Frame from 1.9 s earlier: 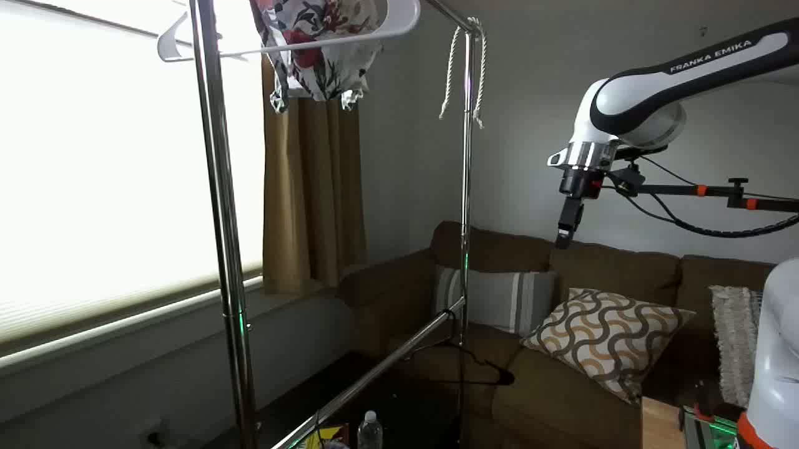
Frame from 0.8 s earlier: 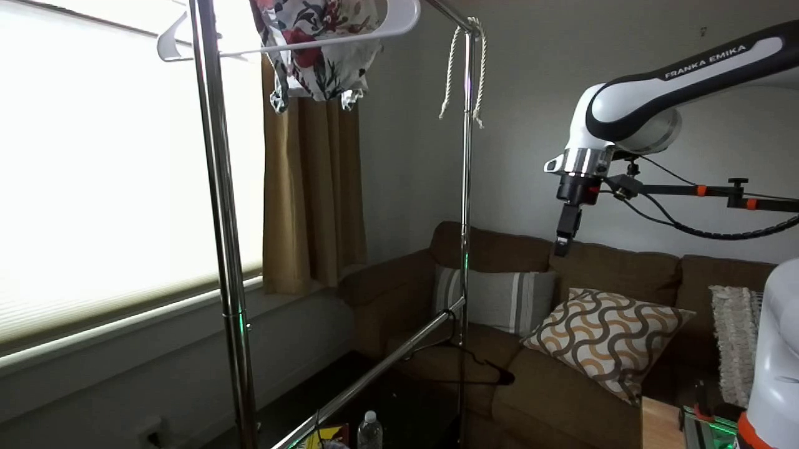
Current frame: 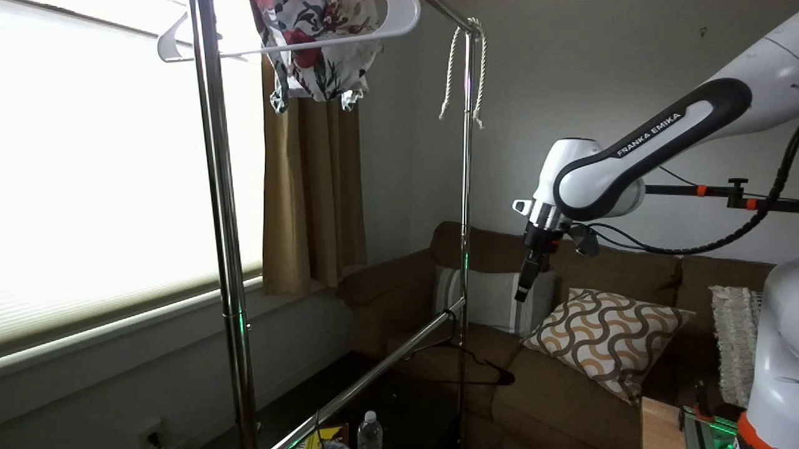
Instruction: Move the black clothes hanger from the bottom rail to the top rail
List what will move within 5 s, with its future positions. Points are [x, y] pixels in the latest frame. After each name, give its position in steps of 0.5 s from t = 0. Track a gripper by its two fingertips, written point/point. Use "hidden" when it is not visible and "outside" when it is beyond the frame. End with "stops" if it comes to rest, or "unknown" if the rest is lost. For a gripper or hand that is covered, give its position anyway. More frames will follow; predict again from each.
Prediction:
gripper: [524, 286]/[520, 301] [522, 289]/[518, 304] [516, 300]/[512, 318] [526, 334]/[522, 355] [529, 344]/[523, 365] [531, 349]/[535, 364] [547, 359]/[551, 365] [541, 358]/[545, 360] [529, 357]/[537, 356] [528, 353]/[538, 353] [504, 350]/[518, 354]

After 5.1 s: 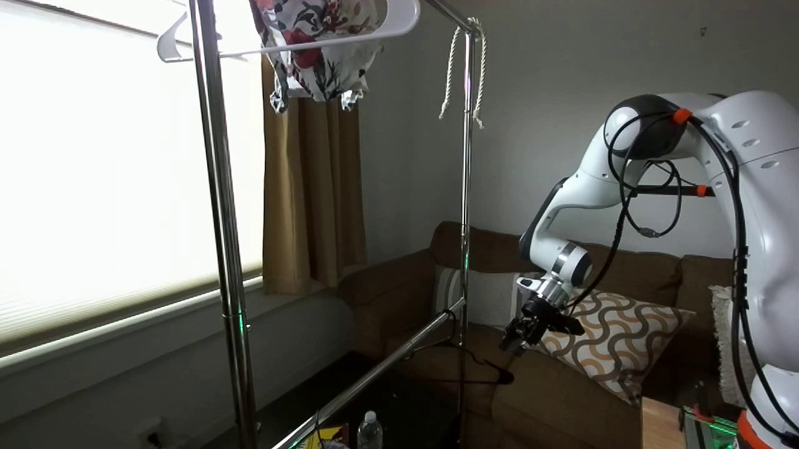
black clothes hanger: [454, 358] [454, 358] [454, 358] [454, 358] [454, 358] [454, 356] [454, 355] [454, 353] [454, 348] [456, 367] [458, 386]
gripper: [503, 351]/[518, 356] [499, 354]/[515, 367] [492, 358]/[501, 374] [485, 353]/[493, 370] [485, 373]/[489, 382] [486, 378]/[486, 379] [487, 379]/[488, 379] [488, 355]/[488, 355] [493, 348]/[494, 348] [494, 371]/[495, 372] [494, 379]/[498, 381]

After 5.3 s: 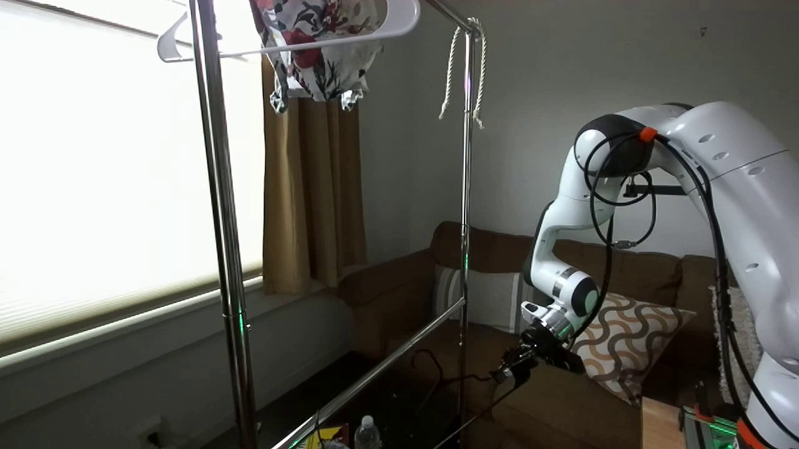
black clothes hanger: [459, 399] [473, 370] [479, 335] [470, 287] [464, 247] [468, 228] [459, 231] [448, 218] [452, 182] [446, 156] [444, 125]
gripper: [496, 381]/[498, 382] [522, 367]/[524, 367] [528, 318]/[530, 318] [524, 276]/[526, 274] [505, 241]/[507, 240] [513, 230]/[514, 229] [504, 235]/[504, 234] [484, 230]/[484, 229] [494, 195]/[494, 195] [498, 176]/[499, 175] [498, 154]/[500, 153]

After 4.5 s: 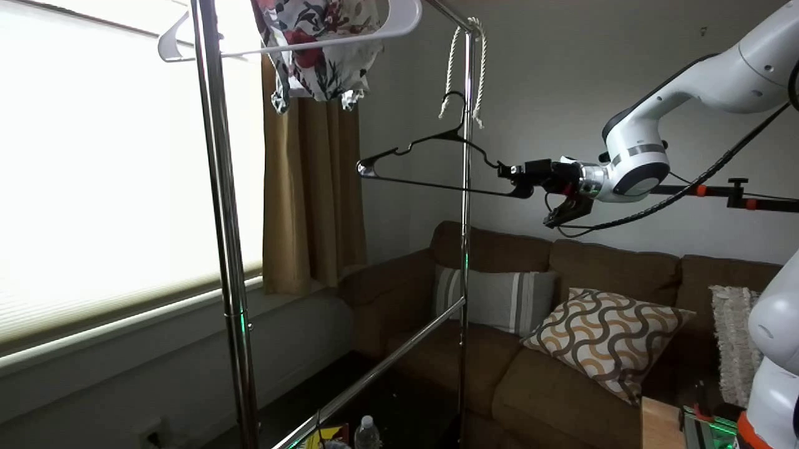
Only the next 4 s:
black clothes hanger: [446, 155] [444, 123] [443, 91] [441, 61] [431, 54] [421, 52] [418, 59] [421, 63] [428, 62]
gripper: [498, 174]/[500, 173] [498, 154]/[500, 153] [495, 128]/[496, 127] [495, 95]/[496, 94] [481, 85]/[482, 84] [469, 73]/[469, 72] [457, 87]/[458, 86] [468, 97]/[471, 91] [475, 109]/[485, 99]

